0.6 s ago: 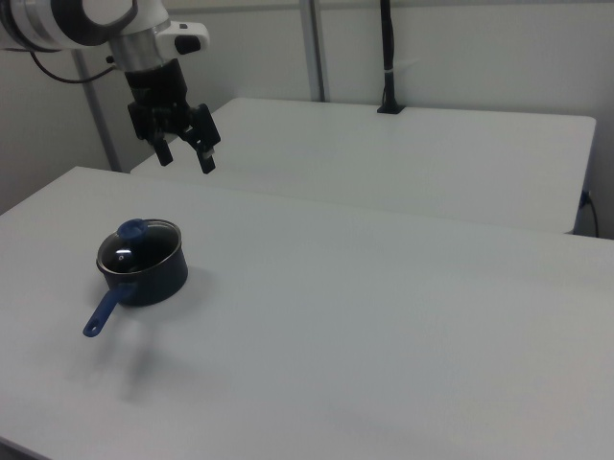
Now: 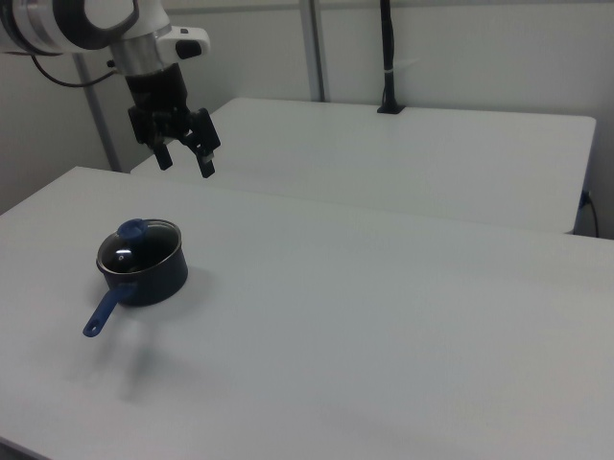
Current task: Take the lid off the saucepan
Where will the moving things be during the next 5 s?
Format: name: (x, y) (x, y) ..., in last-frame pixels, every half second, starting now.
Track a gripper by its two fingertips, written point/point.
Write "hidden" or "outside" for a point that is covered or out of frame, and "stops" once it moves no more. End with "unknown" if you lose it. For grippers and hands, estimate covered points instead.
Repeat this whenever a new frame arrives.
glass lid with blue knob: (139, 245) (139, 245) (139, 245) (138, 245) (138, 245) (147, 251) (177, 269) (206, 288) (230, 311) (248, 338) (261, 357)
gripper: (209, 176)/(170, 169) (203, 183)/(164, 177) (162, 195)/(131, 187) (150, 225)/(128, 212) (151, 239)/(132, 223) (143, 242)/(128, 230) (149, 230)/(133, 221) (201, 257)/(173, 254) (264, 314)/(235, 311) (275, 341)/(243, 337) (282, 296)/(244, 287)

